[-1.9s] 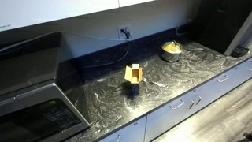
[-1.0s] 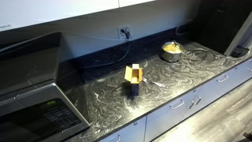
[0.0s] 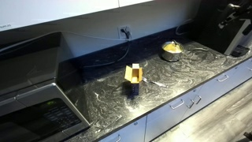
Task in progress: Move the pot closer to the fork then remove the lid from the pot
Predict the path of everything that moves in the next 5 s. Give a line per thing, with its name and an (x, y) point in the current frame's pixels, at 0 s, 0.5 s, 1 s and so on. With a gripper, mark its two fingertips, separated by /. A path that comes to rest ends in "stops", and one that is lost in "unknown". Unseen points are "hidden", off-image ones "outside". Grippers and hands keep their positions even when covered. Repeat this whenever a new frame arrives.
gripper: (242, 34)/(219, 34) (232, 40)/(212, 36) (227, 44)/(209, 40) (222, 44)/(207, 37) (213, 46)/(203, 39) (199, 48)/(195, 42) (193, 49)/(192, 43) (191, 52)/(191, 47) (190, 54)/(190, 50) (189, 54)/(189, 52) (189, 53)/(189, 52)

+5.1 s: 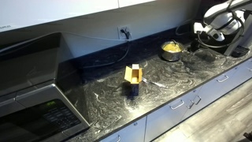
steel saucepan with black handle: (173, 52) (172, 51) (172, 51) (174, 56) (177, 60) (176, 65) (175, 67) (176, 69) (176, 70) stops
glass pot lid: (173, 47) (172, 45) (172, 46) (174, 50) (177, 54) (176, 60) (175, 62) (176, 64) stops
gripper: (188, 52)/(188, 51) (187, 51)/(187, 50) (187, 51)/(187, 51) (192, 53)/(191, 52) (195, 57)/(195, 56) (193, 61)/(192, 60) (191, 63)/(190, 62) (192, 65)/(191, 64) (192, 66)/(191, 65) (193, 66)/(190, 63) (197, 63)/(190, 55)

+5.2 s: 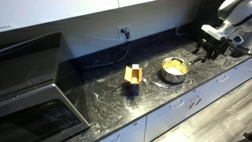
gripper: (202, 62)/(194, 54) (211, 56)/(200, 49) (216, 56)/(197, 52) (234, 52)/(210, 54) (234, 51)/(210, 53) (223, 51)/(204, 55) (218, 47)/(205, 55) (206, 43)/(200, 52) (200, 47)/(194, 55) (184, 51)/(179, 57) (179, 54)/(175, 60)

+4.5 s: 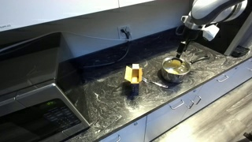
glass pot lid: (176, 66) (176, 66) (176, 66) (176, 66) (176, 63) (176, 56) (183, 50) (192, 42) (193, 45) (193, 48) (188, 54)
gripper: (184, 51)/(178, 57) (179, 54)/(175, 60) (178, 58)/(175, 62) (177, 60)/(177, 61) (177, 58)/(176, 59) (178, 50)/(177, 51) (185, 43)/(184, 44) (196, 36)/(195, 36) (200, 37)/(198, 37) (197, 43)/(195, 43) (192, 50)/(190, 50)

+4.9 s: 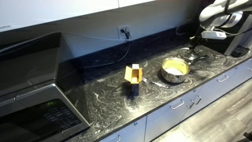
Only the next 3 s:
gripper: (192, 49)/(191, 49) (189, 54)/(188, 54) (189, 53)/(185, 53) (192, 44)/(182, 45) (201, 31)/(189, 34) (208, 30)/(196, 33) (209, 30)/(196, 34)

